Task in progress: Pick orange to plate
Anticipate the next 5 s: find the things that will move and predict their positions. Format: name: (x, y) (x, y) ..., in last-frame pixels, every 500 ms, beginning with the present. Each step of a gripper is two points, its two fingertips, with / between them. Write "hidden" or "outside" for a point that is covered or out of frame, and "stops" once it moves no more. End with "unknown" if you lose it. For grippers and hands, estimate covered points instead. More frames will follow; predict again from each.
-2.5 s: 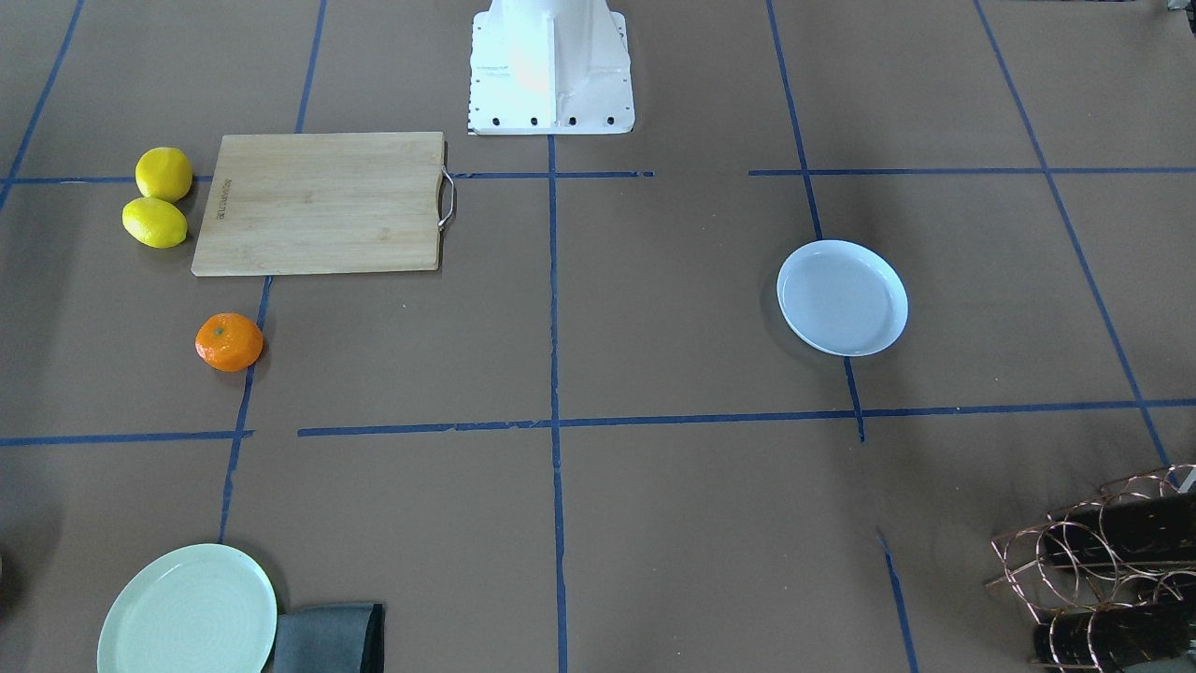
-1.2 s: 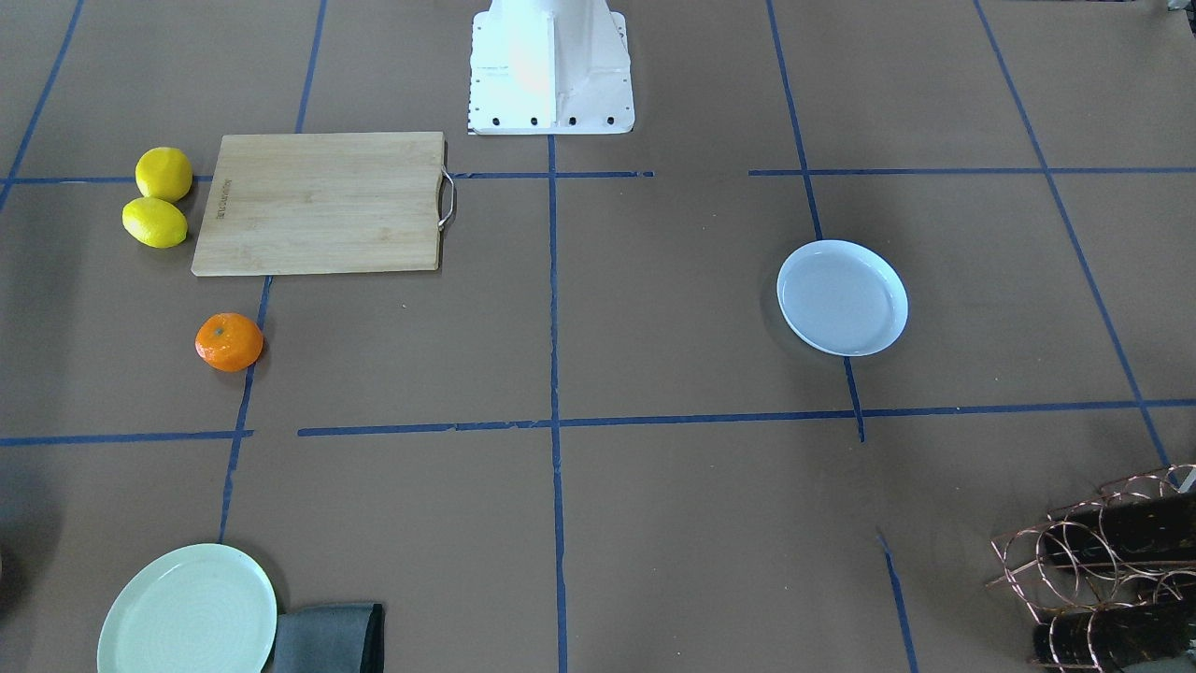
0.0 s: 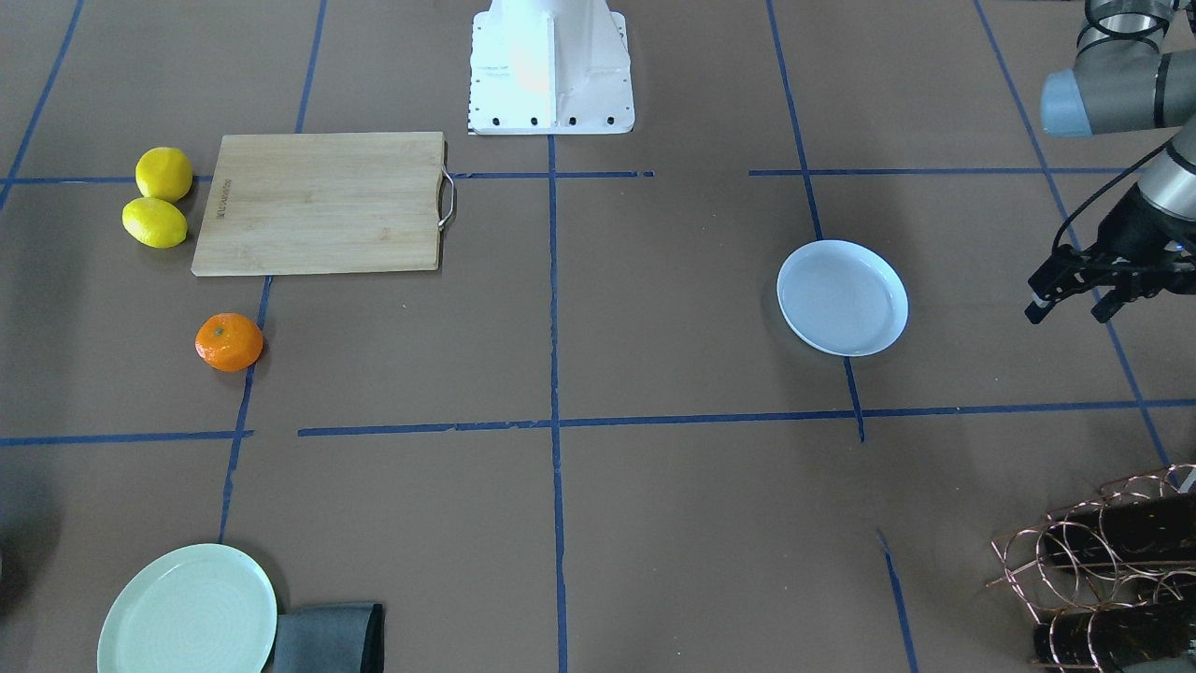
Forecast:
pale blue plate: (843, 297) (843, 297) (843, 297) (843, 297) (843, 297) (843, 297) (838, 298) (822, 301) (772, 307) (653, 319) (579, 326)
robot's left gripper: (1095, 320)/(1032, 319) (994, 314)/(937, 319) (943, 302)/(890, 305) (928, 298)/(877, 300) (920, 297)/(873, 298) (910, 299)/(880, 300) (894, 299)/(890, 299) (889, 277)/(888, 277) (840, 310)/(838, 310) (705, 316)/(704, 316) (629, 302)/(628, 302)

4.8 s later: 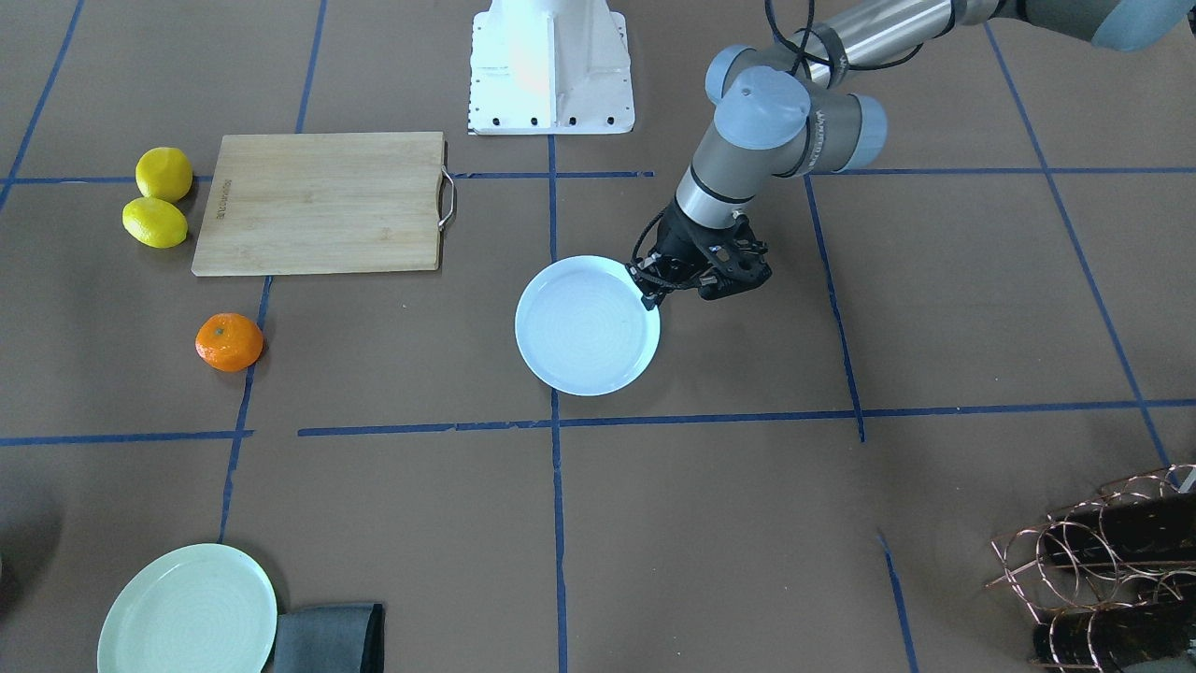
pale blue plate: (587, 325) (570, 327) (557, 329) stops
orange: (230, 342) (230, 342) (230, 342) (230, 342) (230, 342) (230, 342) (230, 342) (230, 342) (231, 342) (237, 342) (298, 324)
robot's left gripper: (651, 304)/(650, 305) (623, 300)/(619, 301) (672, 304)/(623, 314) (780, 327)/(714, 332) (840, 334)/(770, 338) (848, 334)/(779, 338) (851, 332)/(782, 335) (853, 325)/(784, 329) (854, 324)/(785, 327) (862, 325)/(792, 327) (961, 330)/(883, 324)
robot's right gripper: outside outside (57, 318)/outside (173, 325)/(98, 327) (230, 319)/(157, 323) (242, 324)/(170, 328) (253, 325)/(184, 330) (265, 335)/(196, 339) (264, 340)/(195, 344) (265, 342)/(209, 346) (302, 329)/(245, 336)

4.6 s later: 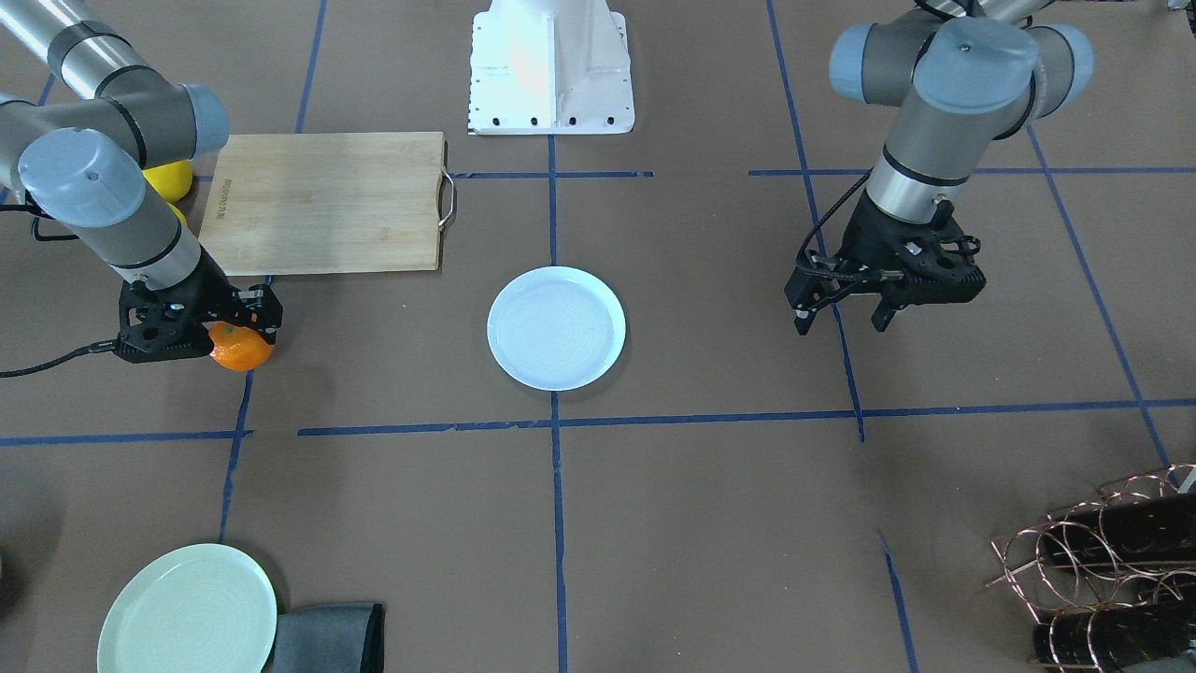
orange: (239, 342) (321, 317) (402, 303) (482, 317) (547, 328) (558, 332) stops
robot's left gripper: (875, 328)/(803, 329) (1003, 327)/(923, 321) (1115, 323)/(1029, 321) (1138, 324)/(1054, 323) (1185, 299)/(1104, 304) outside/(1134, 294) outside/(1138, 293) outside/(1180, 264) outside outside outside
robot's right gripper: (271, 340)/(216, 345) (324, 323)/(267, 329) (437, 289)/(382, 296) (521, 293)/(468, 299) (577, 330)/(525, 336) (586, 331)/(534, 336) (594, 309)/(527, 313) (480, 319)/(402, 324) (237, 337)/(144, 353) (31, 329)/outside outside

